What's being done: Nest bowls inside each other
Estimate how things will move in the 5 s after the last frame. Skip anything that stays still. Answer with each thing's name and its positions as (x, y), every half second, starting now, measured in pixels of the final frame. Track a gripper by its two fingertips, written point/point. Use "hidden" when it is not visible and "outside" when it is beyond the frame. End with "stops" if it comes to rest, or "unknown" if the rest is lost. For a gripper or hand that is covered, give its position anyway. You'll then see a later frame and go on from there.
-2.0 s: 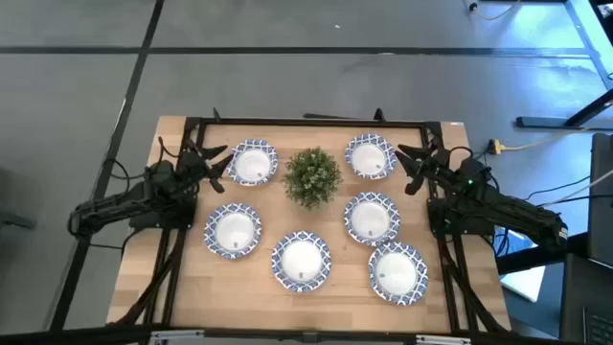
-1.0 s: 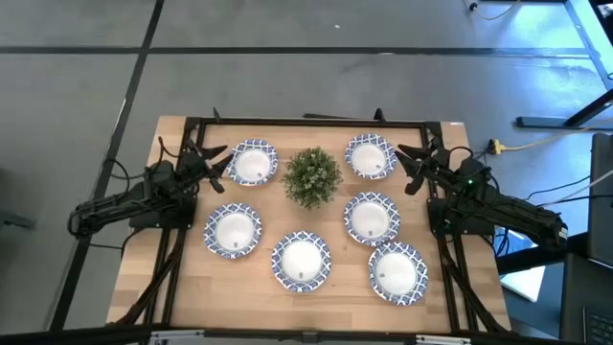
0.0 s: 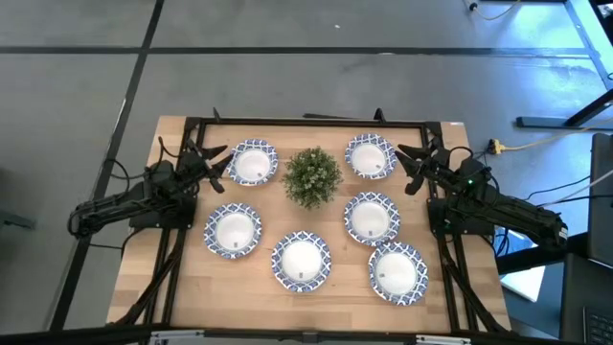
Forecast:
robot's right gripper: (396, 151)/(399, 145) (396, 151)/(399, 145) (396, 151)/(399, 145) (392, 157)/(395, 151) (401, 148)/(404, 142) (389, 163)/(395, 150) (377, 166)/(385, 152) (368, 178)/(375, 164) (361, 182)/(367, 168) stops

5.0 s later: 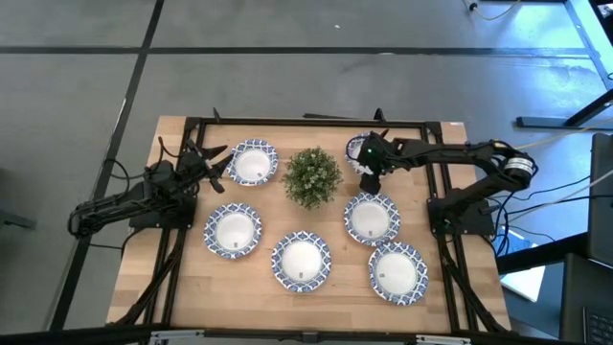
blue patterned white bowl: (371, 156) (371, 155) (370, 154) (369, 150) (367, 143) (363, 142) (370, 172) (344, 220) (320, 239) (304, 236) (297, 239)
robot's right gripper: (362, 178)/(367, 164) (361, 177)/(366, 166) (363, 172)/(363, 170) (364, 171)/(364, 171) (363, 157)/(363, 156) (365, 160)/(365, 159) (377, 193)/(378, 192) (359, 251)/(359, 250) (332, 261)/(332, 260) (315, 254)/(315, 253) (305, 256)/(305, 255)

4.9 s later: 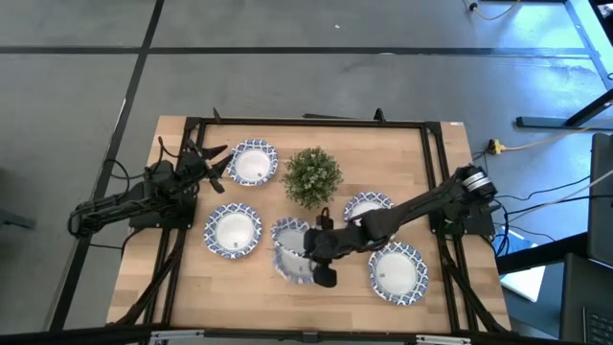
blue patterned white bowl: (296, 238) (301, 242) (306, 246) stops
robot's right gripper: (304, 257)/(304, 256) (305, 263)/(305, 262) (310, 269)/(310, 268) (307, 271)/(308, 268) (312, 265)/(314, 258) (337, 244)/(341, 237) (366, 226)/(369, 221) (373, 213)/(374, 209) (373, 217)/(375, 213) (373, 227)/(376, 214) (373, 225)/(378, 211)

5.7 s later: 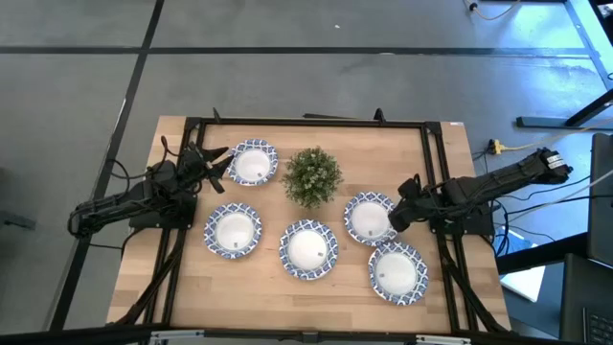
blue patterned white bowl: (372, 218) (372, 218) (372, 218) (368, 223) (364, 227) (347, 233) (324, 243) (312, 251) stops
blue patterned white bowl: (397, 273) (397, 273) (397, 273) (401, 278) (405, 282) stops
robot's right gripper: (392, 213)/(404, 204) (393, 222)/(405, 213) (391, 222)/(399, 216) (394, 220)/(395, 219) (386, 221)/(386, 221) (372, 217)/(372, 217) (346, 229)/(346, 229) (331, 235)/(331, 234) (328, 236)/(330, 230) (346, 222)/(348, 215) (387, 241)/(389, 234)

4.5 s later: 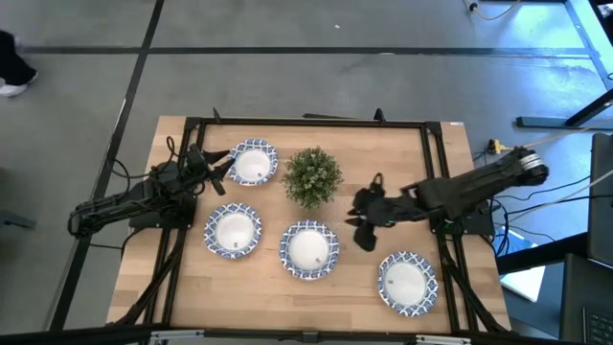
robot's right gripper: (346, 222)/(348, 215) (387, 241)/(389, 234) (395, 255)/(398, 242) (397, 269)/(400, 245) (394, 274)/(399, 250) (397, 273)/(401, 250) (395, 260)/(403, 238) (399, 272)/(399, 251) (400, 271)/(401, 251) (399, 272)/(400, 251) (397, 276)/(397, 255)

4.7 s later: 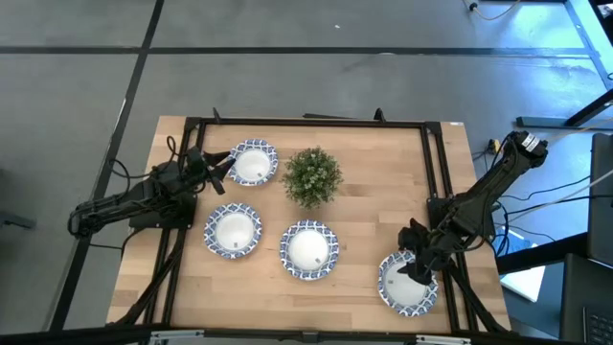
blue patterned white bowl: (407, 284) (407, 284) (407, 284) (407, 284) (407, 284) (407, 284) (406, 285) (405, 287) (404, 288) (387, 285) (353, 261)
robot's right gripper: (399, 272)/(400, 252) (394, 276)/(394, 256) (392, 275)/(392, 255) (388, 272)/(389, 252) (387, 268)/(390, 249) (401, 271)/(406, 251) (404, 271)/(410, 254) (405, 266)/(407, 261) (404, 267)/(404, 265) (393, 266)/(394, 264) (362, 244)/(363, 242)

